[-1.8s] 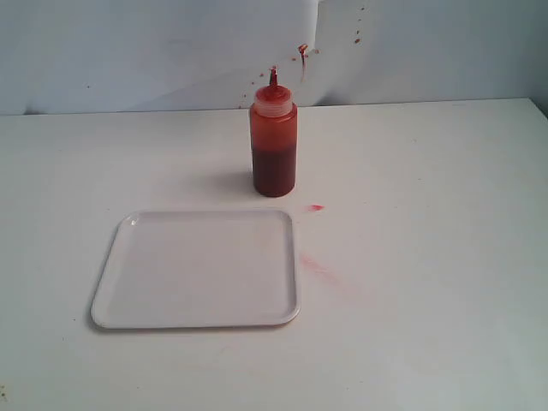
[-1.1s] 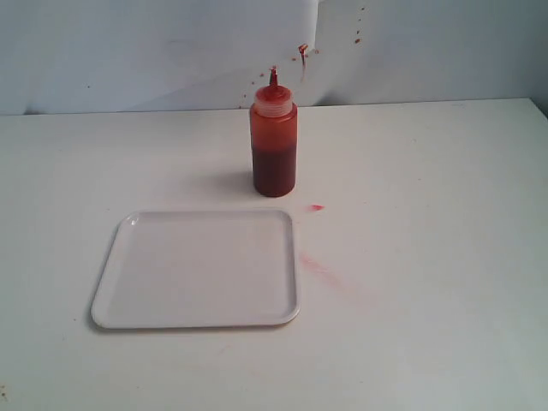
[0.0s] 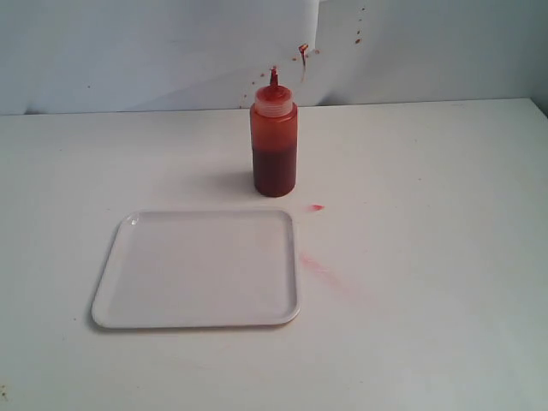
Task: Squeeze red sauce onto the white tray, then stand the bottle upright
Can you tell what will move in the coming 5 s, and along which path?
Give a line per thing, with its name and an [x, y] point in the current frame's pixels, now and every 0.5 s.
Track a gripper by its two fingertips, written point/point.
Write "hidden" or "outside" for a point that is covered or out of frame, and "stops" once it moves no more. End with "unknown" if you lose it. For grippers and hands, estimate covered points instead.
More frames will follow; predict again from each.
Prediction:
robot's left gripper: outside outside outside [48, 132]/[48, 132] [145, 159]/[145, 159] [169, 144]/[169, 144] [166, 153]/[209, 175] [181, 129]/[223, 156] [245, 147]/[279, 178] [259, 140]/[295, 172] [270, 155]/[307, 188]

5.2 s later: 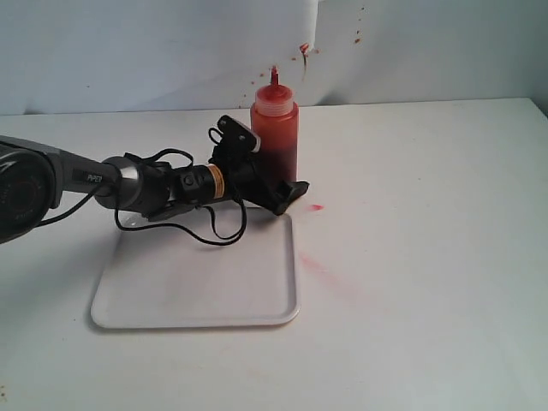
red sauce squeeze bottle: [275, 140] [272, 139] [263, 112] [219, 71] [113, 62] [45, 75] [16, 97] [17, 108] [19, 112] [26, 126] [60, 152]
robot's left gripper: [268, 157]/[307, 187] [270, 159]/[298, 177] [259, 144]/[289, 163] [209, 97]/[245, 118] [105, 91]/[153, 110] [46, 107]/[103, 132] outside/[57, 160] outside/[53, 168] outside/[53, 168] outside/[50, 179] [28, 140]/[64, 196]

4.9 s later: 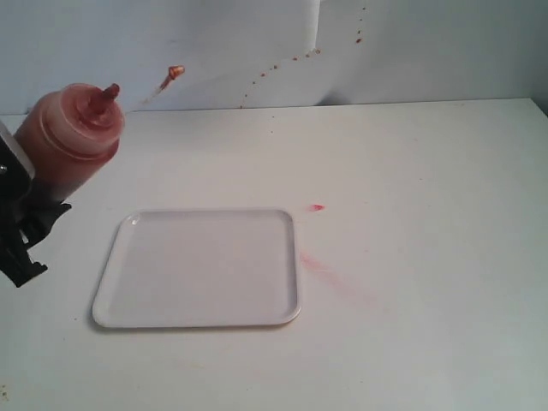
red sauce squeeze bottle: [56, 152] [75, 151] [94, 150] [116, 153] [138, 168] [153, 190] [157, 188] [157, 190] stops
robot's left gripper: [22, 149]/[62, 203] [44, 98]/[66, 157] [52, 106]/[56, 163] [70, 99]/[57, 154] [91, 103]/[69, 154] [125, 124]/[93, 170] [128, 124]/[95, 169] [129, 125]/[94, 169] stops
robot's right gripper: outside outside outside [384, 89]/[384, 89] [284, 151]/[290, 145] [233, 184]/[256, 138] [196, 226]/[220, 174] [168, 210]/[191, 161] [136, 215]/[154, 180] [130, 213]/[147, 179] [122, 230]/[145, 173]

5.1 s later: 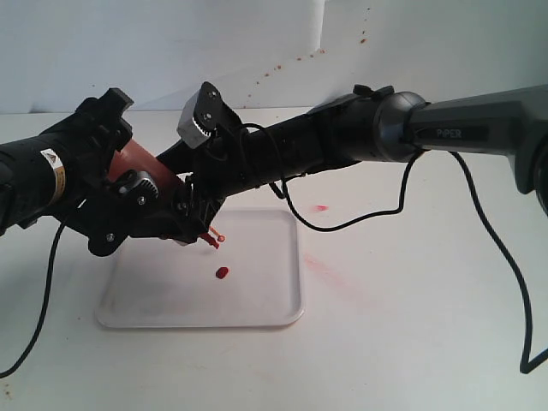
red sauce squeeze bottle: [157, 193] [157, 195] [157, 196] [156, 194] [153, 199] [151, 202] [153, 198] [155, 186] [148, 168] [139, 137] [141, 132]
robot's left gripper: [126, 124]/[91, 167] [127, 124]/[92, 168] [127, 125]/[92, 168] [126, 124]/[91, 168] [119, 134]/[89, 181] [106, 152]/[86, 206] [102, 151]/[88, 207] [101, 140]/[109, 199] [74, 131]/[97, 193] [82, 118]/[115, 181] [87, 123]/[123, 184]
robot's right gripper: [122, 231]/[145, 173] [125, 225]/[146, 177] [130, 217]/[146, 181] [126, 215]/[143, 178] [119, 233]/[142, 176] [131, 217]/[146, 146] [189, 168]/[201, 114] [218, 194]/[227, 146] [274, 186]/[285, 147] [152, 192]/[168, 162] [152, 181]/[165, 154]

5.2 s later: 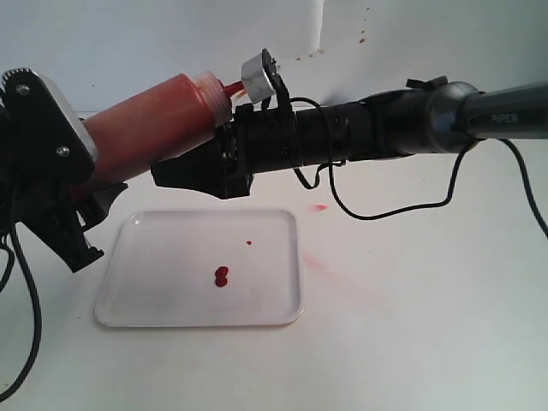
red sauce squeeze bottle: [141, 130] [133, 123] [139, 127] [152, 135] [152, 125] [152, 126] [152, 135] [191, 122] [325, 92] [326, 134] [323, 146]
robot's left gripper: [85, 127]/[122, 187] [82, 130]/[122, 188] [101, 138]/[142, 193] [159, 160]/[199, 209] [162, 155]/[202, 205] [163, 155]/[203, 205] [166, 141]/[225, 215] [170, 139]/[230, 213] [175, 137]/[235, 212] [172, 136]/[234, 208] [193, 167]/[247, 235]
robot's right gripper: [150, 173]/[163, 144] [118, 164]/[136, 131] [111, 160]/[128, 123] [97, 144]/[113, 102] [94, 138]/[110, 96] [94, 138]/[109, 96] [89, 135]/[106, 96] [136, 119]/[149, 84] [284, 87]/[306, 62] [294, 139]/[313, 119] [289, 137]/[306, 119]

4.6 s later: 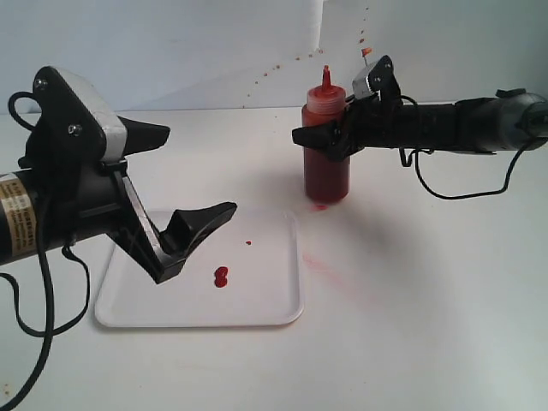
robot's left gripper: [171, 136]/[233, 208] [194, 159]/[252, 221] [189, 152]/[252, 204] [190, 151]/[254, 203] [190, 150]/[254, 203] [148, 58]/[149, 59] outside outside outside outside outside
robot's right gripper: [292, 137]/[310, 117] [289, 137]/[306, 120] [283, 138]/[309, 116] [280, 84]/[307, 65] outside outside outside stops

